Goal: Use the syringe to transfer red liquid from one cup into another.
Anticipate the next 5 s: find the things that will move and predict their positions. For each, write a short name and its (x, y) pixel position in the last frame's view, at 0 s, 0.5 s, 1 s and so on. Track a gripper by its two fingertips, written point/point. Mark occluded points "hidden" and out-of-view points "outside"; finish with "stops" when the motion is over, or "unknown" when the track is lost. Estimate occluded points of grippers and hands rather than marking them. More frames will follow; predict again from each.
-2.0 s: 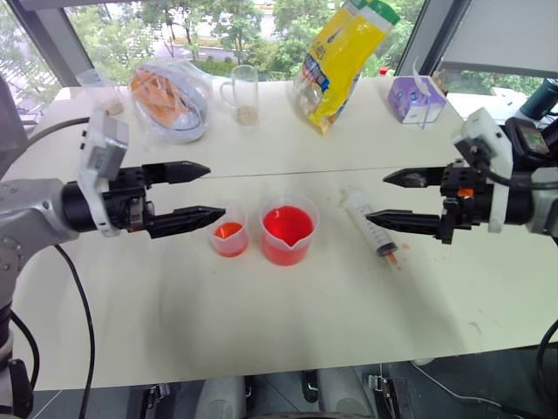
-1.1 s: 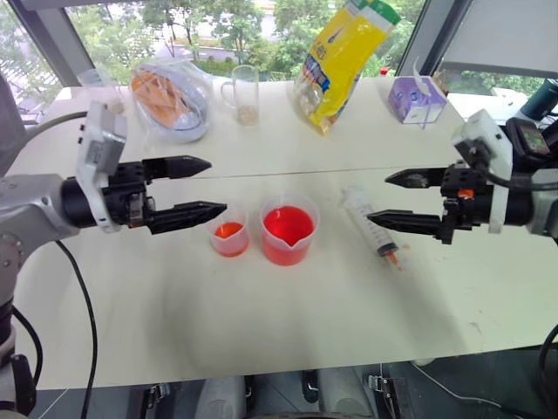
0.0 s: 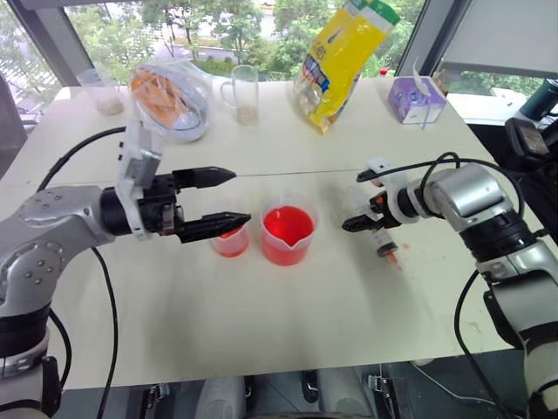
clear plastic syringe: (370, 224) (370, 217) (311, 77) (286, 175) (280, 192) (279, 196) (280, 196) (283, 185) (283, 182) (284, 181) (285, 165)
left gripper: (236, 175)/(251, 216) (235, 168)/(250, 209) (236, 140)/(249, 182) (242, 141)/(252, 182) (259, 145)/(269, 186) (264, 149)/(275, 180) (271, 157)/(275, 162) (277, 142)/(280, 148) (278, 137)/(281, 143) (279, 134)/(282, 141) (269, 119)/(282, 161)
right gripper: (341, 227)/(358, 215) (346, 214)/(357, 209) (286, 64)/(312, 50) (266, 173)/(287, 156) (262, 192)/(282, 173) (260, 197)/(279, 178) (261, 196)/(280, 177) (265, 189)/(285, 170) (266, 189)/(285, 170) (266, 189)/(286, 169) (266, 173)/(286, 153)

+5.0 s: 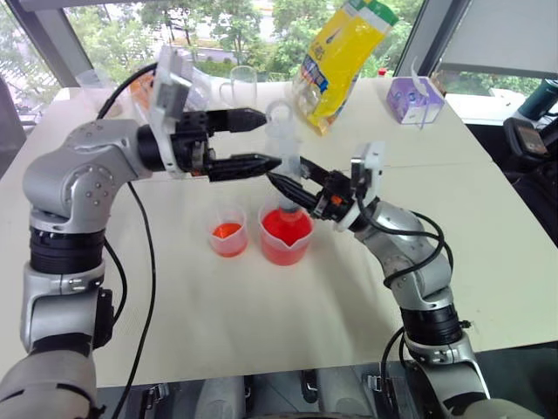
clear plastic syringe: (285, 165) (274, 123) (244, 124) (227, 153) (217, 170) (214, 171) (211, 171) (246, 177) (305, 187) (364, 198) (378, 215)
left gripper: (269, 119)/(282, 161) (206, 103)/(222, 143) (194, 93)/(212, 130) (199, 96)/(215, 128) (208, 108)/(214, 122) (204, 113)/(209, 123) (200, 117)/(204, 125) (203, 126)/(211, 141) (209, 139)/(221, 163) (215, 152)/(232, 186) (221, 163)/(238, 200)
right gripper: (266, 173)/(286, 153) (251, 135)/(276, 116) (221, 139)/(246, 116) (207, 164)/(229, 141) (198, 178)/(217, 156) (194, 176)/(213, 153) (190, 173)/(209, 151) (224, 175)/(242, 157) (284, 181)/(299, 170) (345, 187)/(356, 184) (359, 195)/(370, 196)

